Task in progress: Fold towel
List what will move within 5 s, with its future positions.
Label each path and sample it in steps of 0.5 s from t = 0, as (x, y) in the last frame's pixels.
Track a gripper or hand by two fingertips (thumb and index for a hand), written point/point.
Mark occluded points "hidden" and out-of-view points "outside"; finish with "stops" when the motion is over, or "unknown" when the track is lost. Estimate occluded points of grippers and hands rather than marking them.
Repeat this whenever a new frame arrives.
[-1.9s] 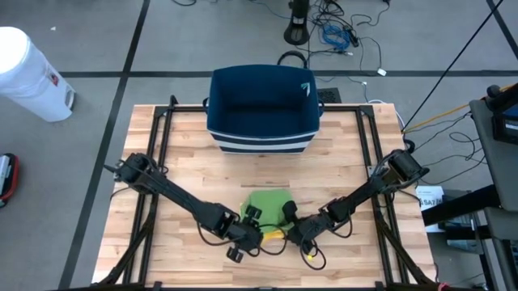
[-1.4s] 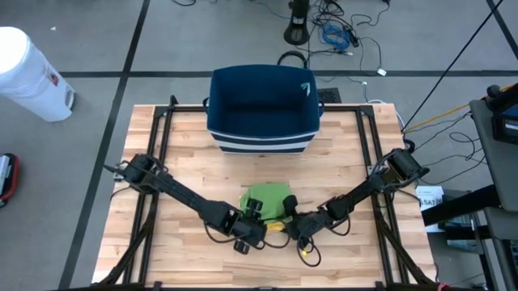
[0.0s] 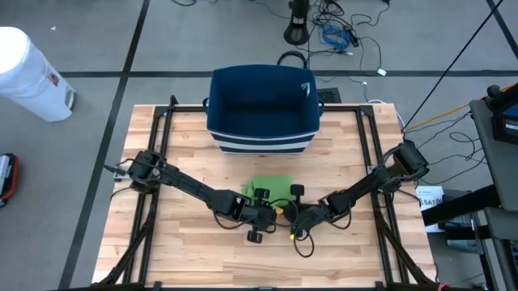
green towel: (268, 194) (268, 191) (268, 190) (268, 190) (268, 191) (268, 191) (268, 192) (268, 194) (268, 191) (271, 164) (275, 129)
yellow towel: (270, 200) (270, 197) (270, 196) (270, 196) (270, 198) (270, 199) (269, 200) (268, 203) (268, 202) (273, 178) (277, 142)
pale pink towel: hidden hidden hidden hidden hidden hidden hidden hidden hidden (270, 183) (269, 149)
robot's left gripper: (272, 213)/(270, 222) (277, 199)/(276, 208) (279, 199)/(278, 212) (275, 190)/(275, 206) (264, 199)/(263, 207) (264, 203)/(264, 209) (263, 206)/(262, 211) (264, 208)/(264, 210) (264, 204)/(264, 206) (269, 178)/(269, 179) (271, 134)/(271, 136)
robot's right gripper: (278, 210)/(278, 209) (275, 203)/(275, 203) (274, 204)/(274, 203) (274, 205)/(274, 205) (277, 206)/(277, 205) (282, 206)/(282, 205) (284, 207)/(284, 206) (284, 210)/(284, 210) (280, 210)/(280, 210) (284, 183)/(284, 182) (286, 139)/(286, 139)

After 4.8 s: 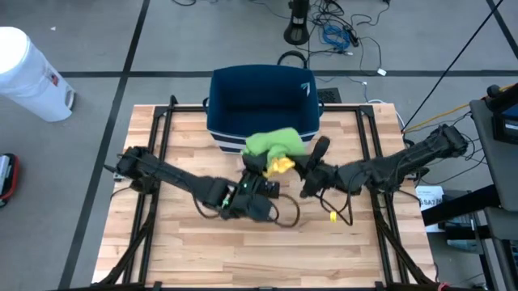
green towel: (274, 145) (276, 105) (280, 95) (274, 96) (269, 101) (266, 104) (265, 106) (264, 107) (261, 114) (256, 124) (256, 124)
yellow towel: (276, 159) (278, 116) (279, 103) (274, 103) (270, 105) (269, 107) (268, 108) (267, 108) (262, 115) (253, 126) (253, 126)
pale pink towel: (270, 167) (267, 123) (275, 112) (269, 110) (263, 112) (261, 115) (261, 116) (261, 118) (256, 122) (248, 128) (248, 128)
hand on the left: outside outside outside (227, 288)/(236, 282) (227, 283)/(237, 276) (227, 279)/(238, 270) (227, 278)/(239, 267) (227, 276)/(239, 264) (224, 278)/(234, 265) (219, 282)/(228, 268) outside
hand on the right: outside outside outside (329, 289)/(334, 283) (323, 289)/(322, 283) (317, 287)/(315, 281) (315, 286)/(315, 276) (314, 284)/(316, 273) (324, 286)/(325, 277) (338, 289)/(336, 284) outside
robot's left gripper: (270, 154)/(270, 155) (271, 107)/(271, 109) (277, 94)/(277, 97) (270, 91)/(269, 93) (262, 103)/(262, 105) (259, 105)/(259, 107) (259, 108)/(258, 112) (260, 109)/(259, 116) (260, 102)/(258, 113) (256, 87)/(255, 100) (244, 92)/(242, 106)
robot's right gripper: (285, 160)/(285, 160) (287, 116)/(287, 116) (282, 107)/(282, 107) (277, 107)/(277, 106) (274, 112)/(274, 112) (276, 108)/(276, 107) (276, 109)/(276, 108) (277, 111)/(277, 105) (275, 105)/(276, 93) (285, 93)/(287, 80) (311, 104)/(313, 88)

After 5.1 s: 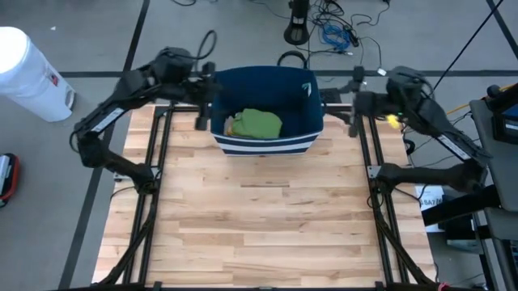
robot's left gripper: (237, 96)/(235, 111) (210, 115)/(207, 131) (193, 123)/(191, 139) (193, 140)/(192, 155) (202, 147)/(201, 160) (209, 152)/(208, 165) (211, 152)/(211, 164) (201, 148)/(202, 160) stops
robot's right gripper: (318, 110)/(320, 94) (353, 139)/(352, 122) (386, 157)/(384, 140) (373, 171)/(370, 155) (352, 169)/(348, 155) (340, 171)/(337, 158) (336, 171)/(334, 157) (332, 170)/(330, 158) (330, 171)/(328, 162) (329, 166)/(328, 158) (329, 163)/(328, 155)

